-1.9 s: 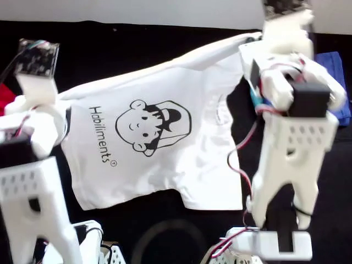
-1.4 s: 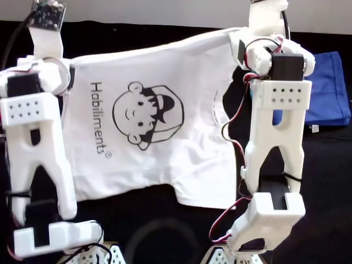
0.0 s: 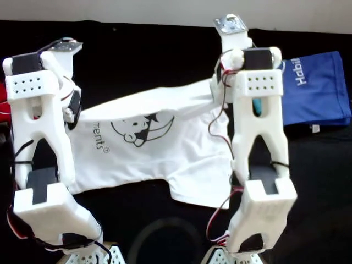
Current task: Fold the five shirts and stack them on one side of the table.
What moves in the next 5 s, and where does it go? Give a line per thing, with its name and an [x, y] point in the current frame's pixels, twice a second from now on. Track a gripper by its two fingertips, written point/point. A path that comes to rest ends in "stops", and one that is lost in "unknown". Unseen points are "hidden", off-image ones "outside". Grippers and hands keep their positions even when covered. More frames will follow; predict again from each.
white printed T-shirt: [156, 140] [157, 146] [156, 150] [156, 151] [156, 151] [156, 151] [156, 151] [156, 140] stops
left gripper: [71, 125]/[68, 124] [78, 165]/[74, 163] [76, 176]/[73, 174] [82, 181]/[73, 179] [81, 169]/[69, 167] [73, 139]/[63, 137] [83, 135]/[75, 134] [83, 119]/[76, 117] [78, 107]/[70, 105] [75, 128]/[66, 126] [82, 164]/[72, 163]
right gripper: [223, 102]/[227, 102] [226, 144]/[230, 144] [227, 168]/[231, 168] [225, 177]/[234, 177] [224, 166]/[235, 166] [221, 136]/[232, 135] [211, 123]/[219, 122] [212, 111]/[221, 111] [215, 99]/[224, 99] [216, 93]/[225, 93] [211, 119]/[220, 118]

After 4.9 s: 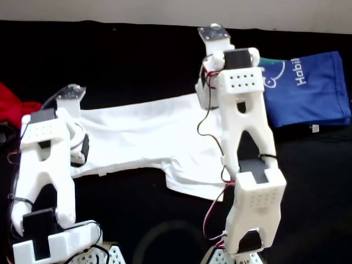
white printed T-shirt: [156, 139] [156, 139] [155, 140] [153, 141] [153, 142] [152, 143] [151, 143] [151, 143] [151, 142] [149, 139] [146, 136]
left gripper: [81, 163]/[71, 162] [86, 168]/[75, 167] [86, 170]/[76, 170] [84, 171]/[74, 170] [83, 171]/[73, 170] stops
right gripper: [210, 112]/[219, 111] [213, 149]/[222, 147] [212, 168]/[221, 165] [210, 174]/[218, 170] [206, 180]/[215, 174] [202, 187]/[212, 178] [198, 193]/[209, 181] [200, 198]/[205, 191] [203, 190]/[206, 186] [203, 168]/[206, 165] [201, 142]/[204, 139]

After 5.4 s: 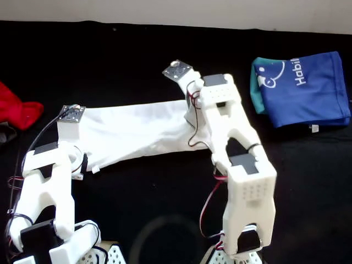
right gripper: [199, 121]/[203, 119] [199, 108]/[209, 106] [193, 104]/[207, 101] [175, 133]/[189, 127] [171, 127]/[180, 121] [169, 117]/[175, 113] [168, 111]/[172, 109] [170, 112]/[174, 109] [172, 109]/[180, 106] [177, 115]/[186, 111] [168, 126]/[177, 122]

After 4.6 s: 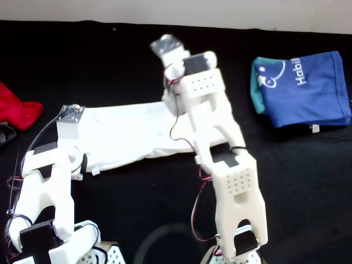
left gripper: [81, 170]/[71, 169] [81, 170]/[71, 169] [81, 170]/[71, 169] [60, 161]/[51, 161] [48, 156]/[38, 157] [43, 155]/[34, 156] [41, 154]/[32, 156] [44, 154]/[34, 156] [49, 153]/[39, 153] [59, 149]/[47, 148] [69, 146]/[55, 142]
right gripper: [178, 116]/[188, 112] [165, 129]/[174, 124] [151, 133]/[160, 127] [141, 142]/[150, 136] [137, 146]/[147, 140] [138, 146]/[147, 140] [136, 144]/[145, 138] [137, 136]/[146, 130] [154, 133]/[163, 128] [196, 139]/[205, 136] [237, 144]/[246, 145]

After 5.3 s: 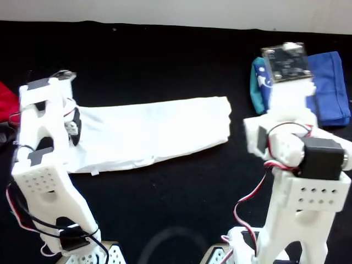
white printed T-shirt: [143, 135] [133, 135] [123, 135] [146, 131] [156, 129] [157, 126] [157, 126] [158, 128] stops
left gripper: [75, 144]/[59, 139] [76, 132]/[67, 129] [78, 120]/[74, 119] [145, 119]/[141, 117] [186, 122]/[182, 119] [183, 112]/[174, 108] [170, 112]/[161, 108] [182, 131]/[176, 128] [198, 136]/[192, 132] [198, 142]/[192, 139] [197, 149]/[191, 145]
right gripper: [262, 147]/[271, 150] [260, 175]/[269, 177] [259, 202]/[267, 205] [255, 209]/[264, 212] stops

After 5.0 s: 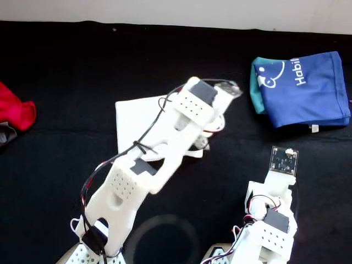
white printed T-shirt: [159, 128] [160, 128] [158, 129] [156, 131] [155, 131] [155, 131] [155, 131] [156, 130] [158, 129] [202, 111] [246, 94]
left gripper: [197, 149]/[191, 145] [174, 128]/[167, 125] [140, 144]/[133, 141] [121, 154]/[114, 152] [105, 153]/[97, 151] [81, 169]/[73, 169] [75, 181]/[67, 182] [76, 183]/[68, 185] stops
right gripper: [256, 209]/[264, 212] [256, 209]/[264, 212] [256, 209]/[264, 212] [256, 204]/[265, 207] [250, 180]/[259, 182] [218, 141]/[230, 140] [184, 127]/[203, 123] [178, 126]/[196, 122] [183, 126]/[193, 123] [224, 106]/[230, 105] [263, 85]/[268, 86]

